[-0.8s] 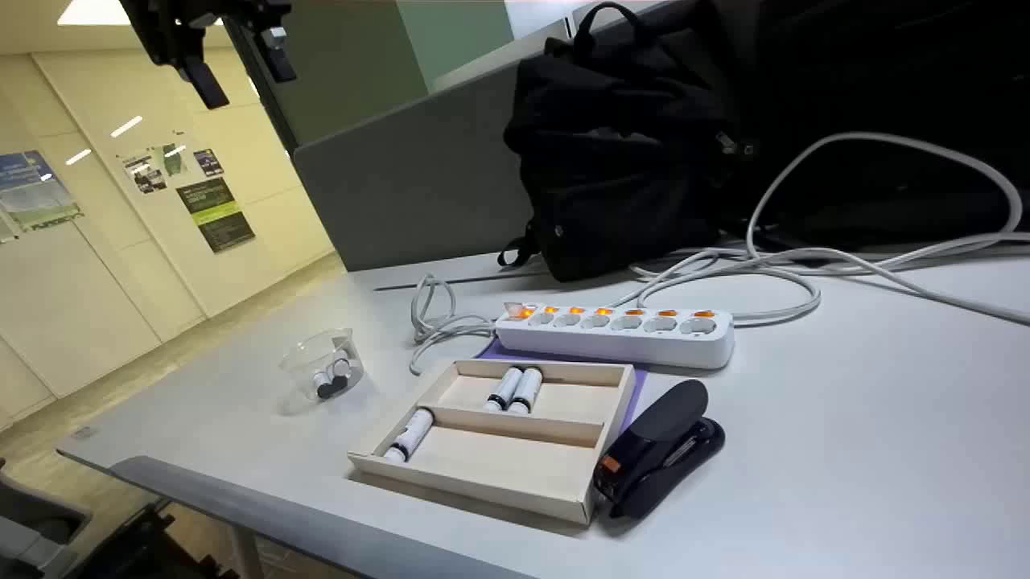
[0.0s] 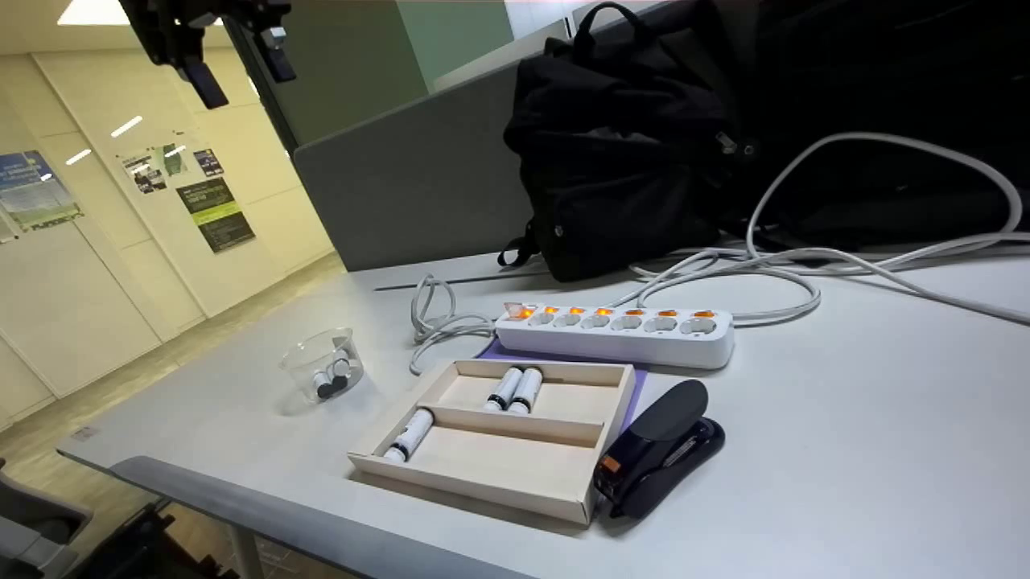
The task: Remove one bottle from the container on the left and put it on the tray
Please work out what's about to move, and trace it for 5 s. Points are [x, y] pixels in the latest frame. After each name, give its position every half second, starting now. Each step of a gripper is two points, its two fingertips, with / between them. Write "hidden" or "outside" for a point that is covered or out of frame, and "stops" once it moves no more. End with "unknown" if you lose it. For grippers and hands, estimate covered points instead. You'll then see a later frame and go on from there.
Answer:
black two-finger gripper: [217, 105]/[285, 79] [215, 200]/[284, 179] [221, 276]/[289, 258] [247, 297]/[307, 280] [275, 318]/[314, 307] [302, 339]/[321, 334] [328, 360]/[335, 357] [332, 371]/[367, 354] [319, 380]/[360, 362] [317, 369]/[339, 361] [316, 357]/[336, 350]

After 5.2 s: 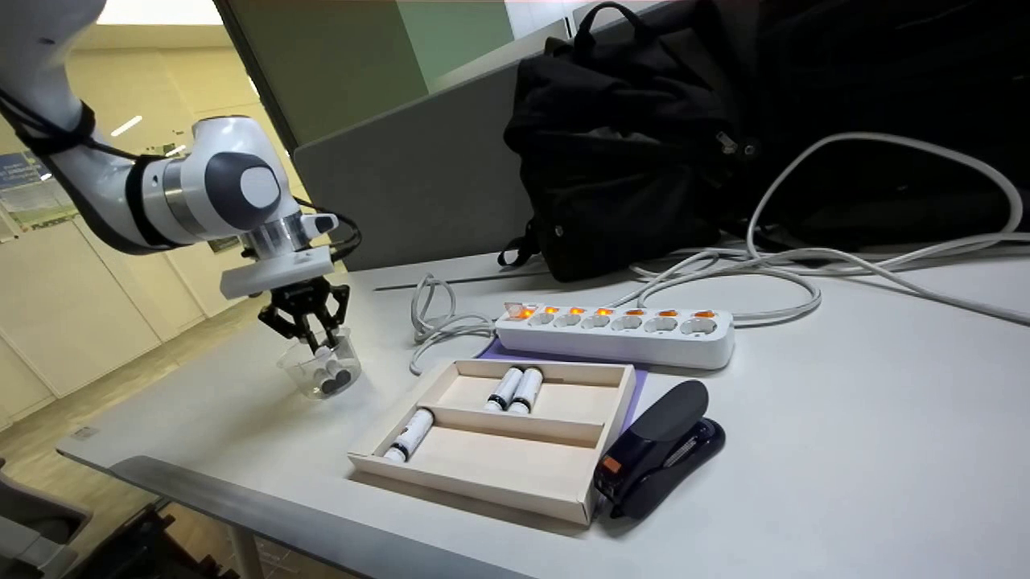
small white bottle with black band: [324, 351] [315, 290] [343, 267] [369, 298] [399, 301] [418, 322] [431, 355] [441, 375] [447, 378] [456, 383] [462, 386]
black two-finger gripper: [315, 352]/[335, 346] [307, 292]/[326, 287] [335, 271]/[353, 265] [361, 303]/[377, 296] [392, 306]/[408, 299] [413, 328]/[428, 321] [427, 361]/[442, 355] [438, 381]/[452, 375] [444, 385]/[458, 379] [442, 385]/[467, 383] [428, 362]/[476, 363]

